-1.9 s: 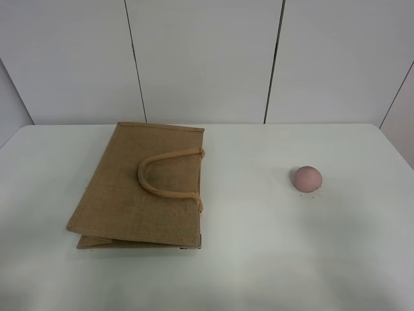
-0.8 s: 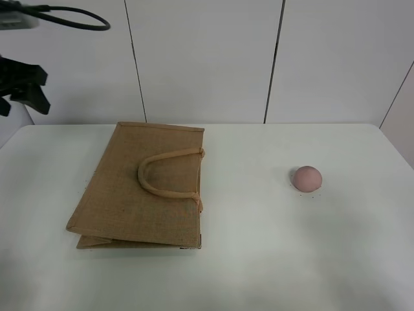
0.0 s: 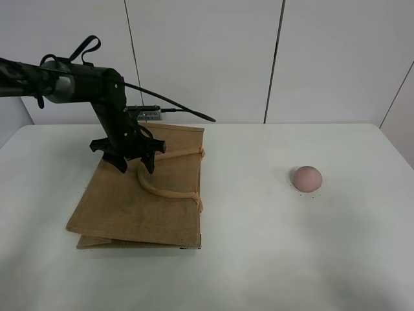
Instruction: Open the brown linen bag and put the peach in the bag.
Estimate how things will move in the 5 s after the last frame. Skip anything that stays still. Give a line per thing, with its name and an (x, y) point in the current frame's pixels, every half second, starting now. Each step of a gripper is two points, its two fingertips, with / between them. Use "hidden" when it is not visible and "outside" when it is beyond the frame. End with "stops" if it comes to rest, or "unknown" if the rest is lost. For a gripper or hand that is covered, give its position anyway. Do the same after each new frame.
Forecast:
brown linen bag: (144, 187) (144, 188) (144, 188) (144, 181) (145, 164) (154, 156) (154, 155) (154, 155) (151, 154) stops
pink peach: (307, 179) (307, 179) (307, 179) (307, 179) (307, 179) (307, 179) (307, 179) (307, 179) (285, 115) (183, 95) (153, 143)
left gripper: (124, 172)/(151, 173) (131, 180)/(155, 181) (137, 170)/(147, 171) (128, 96)/(136, 98) (110, 41)/(119, 43) (103, 29)/(113, 32) (103, 29)/(113, 31) (103, 29)/(113, 31) (100, 23)/(111, 25) stops
right gripper: outside outside outside outside outside (340, 155)/(389, 150) (294, 175)/(332, 171) (301, 183)/(319, 175) (281, 121)/(298, 113) (181, 106)/(194, 97) (143, 154)/(160, 148)

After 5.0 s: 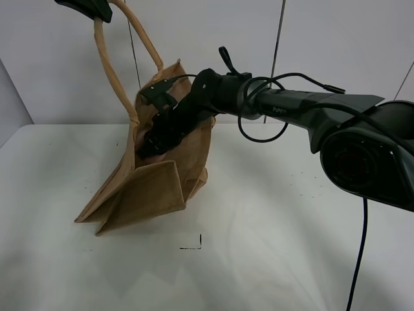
brown linen bag: (151, 153) (155, 154) (155, 154) (155, 154) (155, 154) (155, 154) (155, 154) (160, 159) (168, 180) (169, 183) (169, 184)
pink peach: (151, 147) (150, 163) (149, 167) (149, 167) (149, 167) (149, 167) (149, 167) (151, 168) hidden hidden hidden
left gripper: (98, 20)/(109, 23) (98, 20)/(109, 23) (98, 20)/(109, 23) (98, 20)/(109, 23) (98, 20)/(109, 23) (98, 20)/(109, 23) (98, 20)/(109, 23) (101, 31)/(112, 33) (140, 108)/(148, 110) (151, 137)/(172, 137) (133, 146)/(161, 145)
right gripper: (140, 158)/(157, 152) (163, 147)/(193, 130) (225, 126)/(261, 117) (294, 116)/(333, 115) (313, 135)/(358, 134) outside outside outside outside outside outside

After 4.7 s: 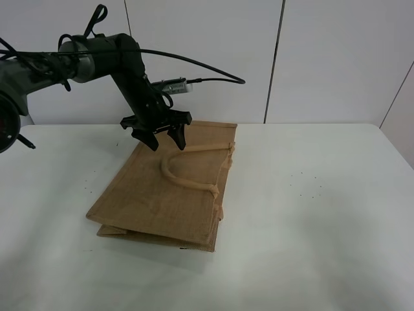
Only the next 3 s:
left gripper: (155, 150)/(182, 150) (116, 142)/(145, 142) (79, 135)/(110, 134) (32, 148)/(72, 148) outside outside outside

